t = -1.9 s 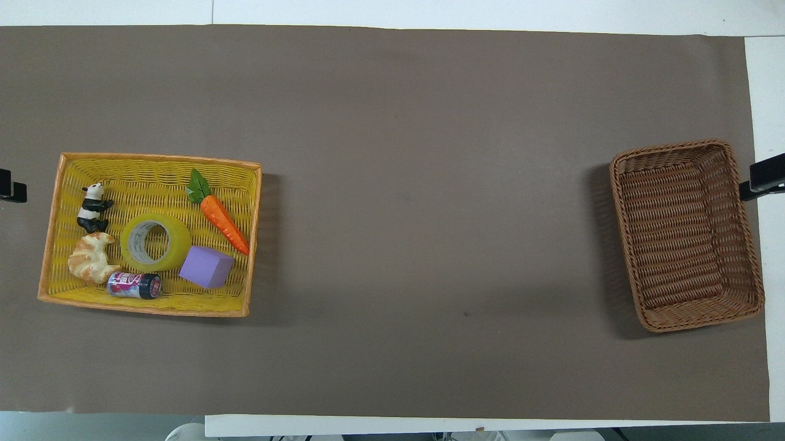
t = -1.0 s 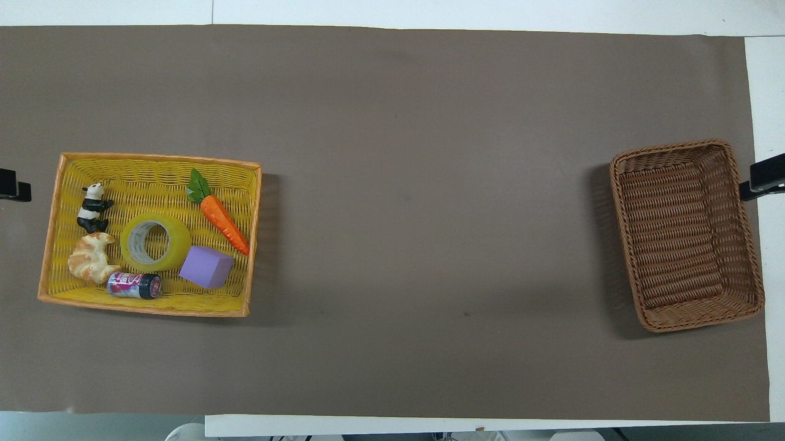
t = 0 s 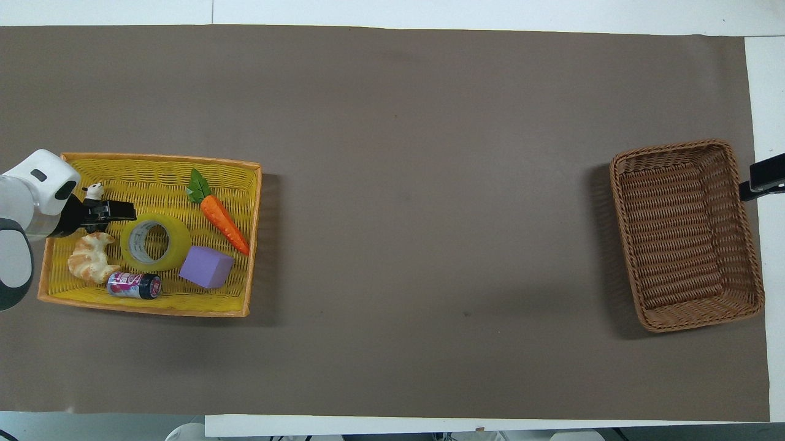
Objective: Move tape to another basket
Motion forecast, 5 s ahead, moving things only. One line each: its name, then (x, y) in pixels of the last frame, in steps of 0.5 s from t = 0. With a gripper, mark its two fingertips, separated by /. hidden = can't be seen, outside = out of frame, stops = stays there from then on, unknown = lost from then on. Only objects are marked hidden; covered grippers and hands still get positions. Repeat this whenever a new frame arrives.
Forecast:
yellow tape roll: (156, 243) (156, 243) (156, 243) (156, 243) (156, 243) (159, 242) (145, 212) (209, 165) (317, 161) (334, 161) (341, 167)
robot's left gripper: (129, 214)/(83, 221) (141, 222)/(98, 227) (145, 225)/(104, 228) (156, 237)/(115, 240) (158, 241)/(118, 244) (161, 248)/(126, 250) (126, 218)/(116, 219) (178, 165)/(167, 167) (313, 165)/(302, 167) (315, 163)/(304, 166) (322, 165)/(311, 168)
robot's right gripper: outside/(746, 192) outside/(746, 192) outside/(746, 192) outside/(746, 192) outside/(746, 192) outside/(746, 192) outside/(746, 192) outside/(746, 192) outside/(746, 192) outside/(745, 194) (701, 192)/(650, 195)

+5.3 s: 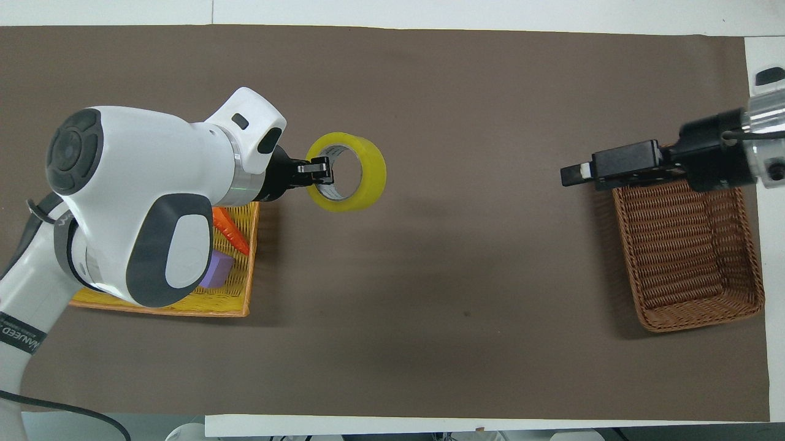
yellow tape roll: (346, 172) (359, 176) (362, 178) (362, 178) (362, 182) (362, 183) (365, 181) (401, 173) (540, 170) (677, 228) (685, 254)
robot's left gripper: (327, 175)/(316, 177) (340, 179)/(329, 181) (342, 181)/(331, 182) (343, 182)/(332, 183) (342, 184)/(331, 185) (342, 185)/(331, 186) (333, 187)/(294, 192) (261, 164)/(208, 176) (124, 170)/(69, 175) (95, 171)/(37, 176) (40, 181)/outside
robot's right gripper: (602, 184)/(573, 179) (458, 168)/(430, 158) (433, 175)/(402, 166) (411, 185)/(378, 177) (402, 184)/(380, 178) (400, 184)/(381, 180) (401, 185)/(383, 180) (427, 174)/(411, 167) (572, 176)/(566, 167) (696, 230)/(694, 225) (703, 251)/(699, 251)

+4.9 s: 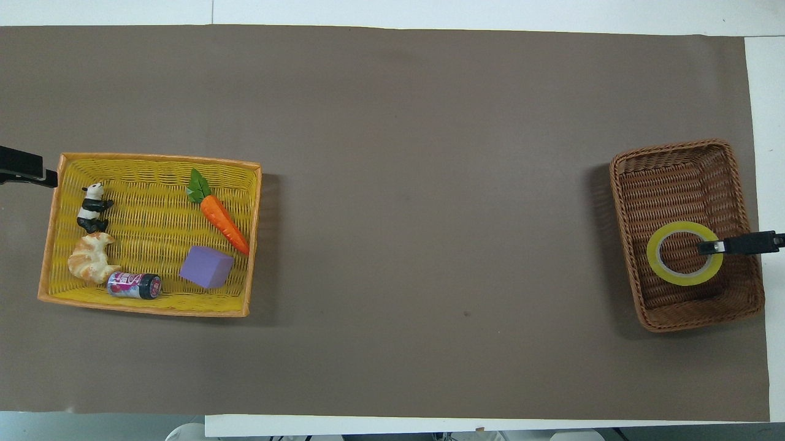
robot's left gripper: (47, 180)/outside (50, 182)/outside (72, 179)/(7, 182) (52, 178)/outside (48, 178)/outside (54, 183)/outside (51, 184)/outside (54, 186)/outside (48, 190)/outside (57, 193)/outside (55, 194)/outside
robot's right gripper: (703, 250)/(699, 250) (705, 250)/(701, 251) (698, 249)/(693, 251) (695, 249)/(690, 251) (701, 244)/(692, 248) (711, 230)/(699, 237) (729, 203)/(706, 218) (762, 195)/(713, 201) outside/(752, 202) outside/(741, 198) outside/(742, 197)

